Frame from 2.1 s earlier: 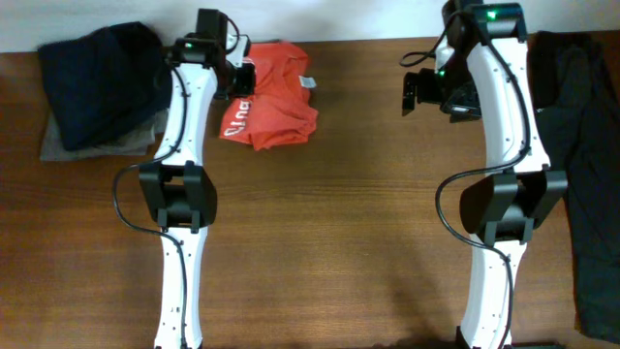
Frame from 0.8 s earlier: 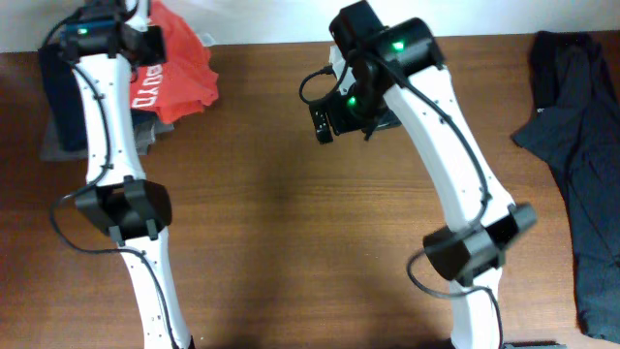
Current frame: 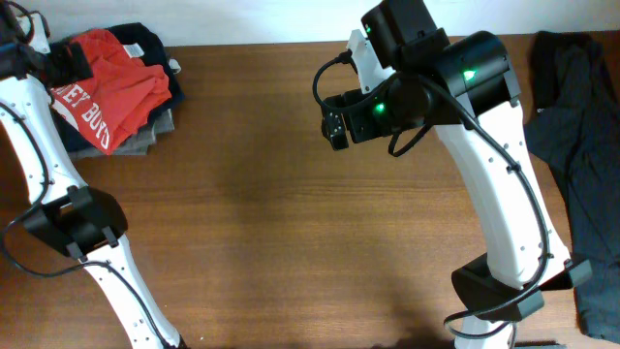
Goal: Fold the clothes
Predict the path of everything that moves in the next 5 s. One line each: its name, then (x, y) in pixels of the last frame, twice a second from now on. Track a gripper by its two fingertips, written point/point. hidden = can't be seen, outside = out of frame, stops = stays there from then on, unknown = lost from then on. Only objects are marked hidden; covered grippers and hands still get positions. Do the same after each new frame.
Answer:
robot's left gripper: (43, 83)/(89, 68) (56, 90)/(98, 74) (58, 88)/(100, 72) (78, 52)/(78, 52) (94, 58)/(94, 58) (106, 77)/(106, 77) (122, 46)/(122, 46) (123, 73)/(123, 73) (149, 113)/(149, 113) (136, 93)/(136, 93) (119, 78)/(165, 63)
robot's right gripper: (324, 132)/(376, 118) (324, 133)/(376, 118) (324, 133)/(376, 118) (324, 133)/(376, 118) (324, 133)/(376, 118) (324, 133)/(376, 118) (324, 133)/(376, 117) (324, 133)/(375, 117) (324, 133)/(375, 117) (325, 133)/(377, 117) (340, 121)/(395, 104)

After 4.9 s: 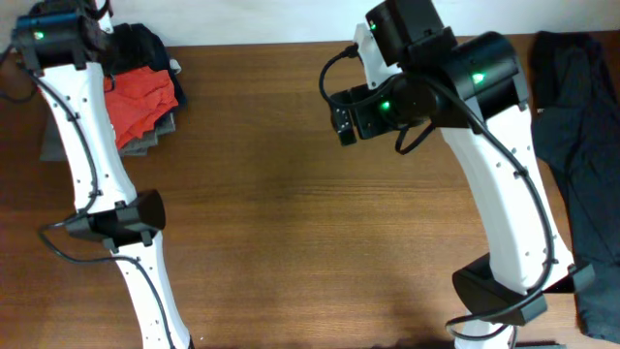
robot's left gripper: (109, 76)/(156, 60) (109, 58)/(164, 47) (161, 52)/(227, 56) (120, 75)/(198, 79) (124, 147)/(193, 143) (167, 191)/(224, 195) (163, 198)/(220, 204) stops
robot's right gripper: (336, 123)/(390, 106) (397, 143)/(463, 121) (462, 188)/(536, 184) (474, 185)/(551, 183) (474, 185)/(550, 184) (470, 180)/(546, 180) (434, 155)/(504, 152) (421, 138)/(489, 135) (412, 154)/(478, 149) (467, 123)/(532, 137) (460, 179)/(513, 190)

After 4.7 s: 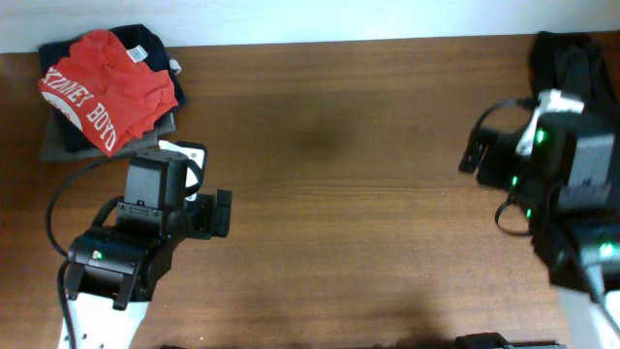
robot's left gripper: (162, 198)/(219, 204) (163, 198)/(220, 204) (162, 198)/(219, 204) (163, 198)/(220, 204) (163, 198)/(220, 204) (162, 198)/(220, 204) (163, 198)/(220, 204) (163, 198)/(220, 204) (189, 197)/(240, 203) (185, 216)/(234, 220) (172, 226)/(222, 228)
robot's right gripper: (472, 134)/(532, 148) (451, 197)/(501, 205) (451, 200)/(500, 206) (452, 202)/(501, 207) (439, 206)/(491, 204) (434, 212)/(485, 208) stops

